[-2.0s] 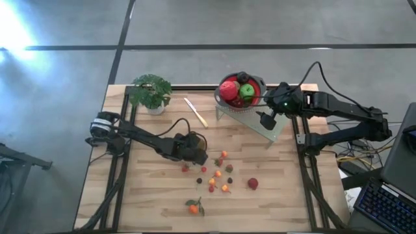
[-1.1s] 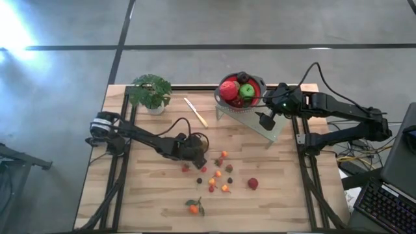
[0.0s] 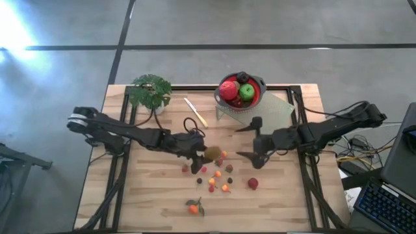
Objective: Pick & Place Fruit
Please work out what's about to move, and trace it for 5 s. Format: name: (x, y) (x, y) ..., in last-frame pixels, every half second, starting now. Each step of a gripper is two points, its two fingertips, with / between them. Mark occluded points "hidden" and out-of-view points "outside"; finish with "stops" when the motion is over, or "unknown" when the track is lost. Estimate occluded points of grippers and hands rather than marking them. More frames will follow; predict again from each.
brown kiwi: (213, 153) (215, 155) (217, 153) (217, 153) (217, 153) (220, 147) (229, 129) (241, 107) (252, 85) stops
robot's right gripper: (236, 152)/(235, 132) (227, 158)/(225, 138) (220, 163)/(217, 143) (218, 161)/(216, 144) (218, 158)/(216, 148) (218, 158)/(217, 147) (234, 122)/(239, 113) (251, 94)/(258, 86) (254, 84)/(261, 76) (251, 85)/(259, 77) (250, 90)/(259, 78)

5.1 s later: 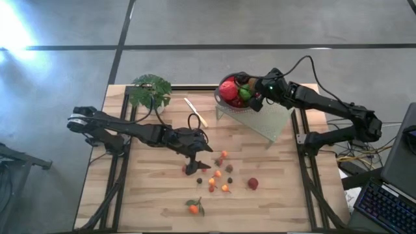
robot's right gripper: (249, 92)/(258, 79) (252, 89)/(262, 74) (253, 103)/(260, 86) (252, 117)/(257, 100) (256, 155)/(251, 137) (260, 173)/(259, 156) (256, 180)/(256, 164) (256, 184)/(256, 168) (250, 191)/(251, 175) (243, 189)/(244, 172) (232, 177)/(233, 161)

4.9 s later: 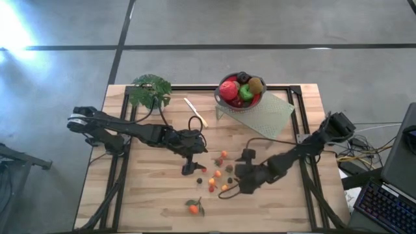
red strawberry: (229, 168) (229, 168) (229, 168) (229, 168) (231, 166) (237, 148) (243, 112) (246, 97) (245, 99) (246, 102) (246, 103)
robot's right gripper: (234, 178)/(235, 162) (228, 174)/(230, 158) (228, 173)/(230, 158) (226, 173)/(228, 163) (229, 169)/(229, 164) (235, 152)/(235, 146) (240, 107)/(243, 101) (244, 97)/(248, 91) (240, 100)/(245, 93) (238, 104)/(244, 92) (235, 135)/(237, 122)

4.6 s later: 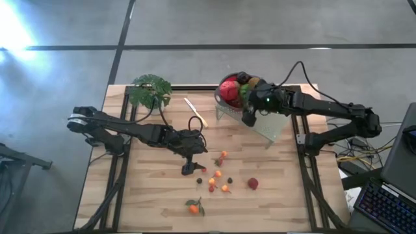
orange-red cherry: (224, 154) (224, 154) (224, 154) (224, 154) hidden hidden hidden hidden hidden (250, 96) (252, 101)
robot's left gripper: (207, 151)/(205, 167) (203, 152)/(201, 167) (198, 145)/(197, 162) (194, 141)/(193, 158) stops
robot's right gripper: (237, 108)/(242, 95) (235, 140)/(236, 128) (230, 151)/(230, 142) (229, 158)/(228, 147) (224, 160)/(223, 148) (223, 161)/(223, 152) (226, 156)/(226, 152) (230, 140)/(230, 135) (243, 106)/(245, 102) (248, 99)/(251, 93) (243, 109)/(247, 100)

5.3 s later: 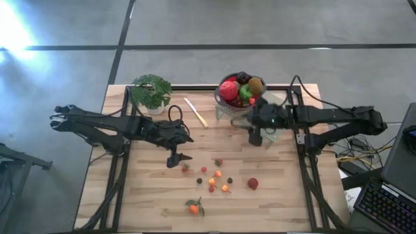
red strawberry: (218, 162) (218, 162) (218, 162) (218, 162) (218, 162) (218, 162) (218, 161) (219, 156) (225, 132) (238, 104) (242, 99)
robot's right gripper: (240, 126)/(242, 117) (237, 150)/(237, 141) (231, 159)/(231, 150) (222, 165)/(222, 155) (220, 165)/(220, 155) (219, 167)/(219, 157) (218, 165)/(218, 159) (219, 161)/(219, 155) (224, 138)/(225, 132) (237, 104)/(240, 99) (243, 103)/(246, 98)

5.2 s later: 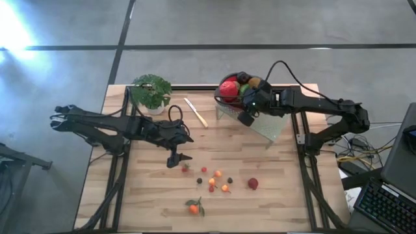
yellow-orange cherry: (225, 189) (225, 189) (225, 189) (225, 189) hidden hidden hidden hidden hidden (240, 118) (245, 98)
robot's right gripper: (243, 103)/(246, 98) (242, 103)/(248, 96) (238, 113)/(243, 103) (230, 150)/(232, 140) (224, 188)/(223, 176) (223, 196)/(222, 185) (223, 195)/(223, 185) (224, 191)/(224, 187) (231, 167)/(231, 162) (239, 118)/(242, 113) (243, 100)/(246, 95)

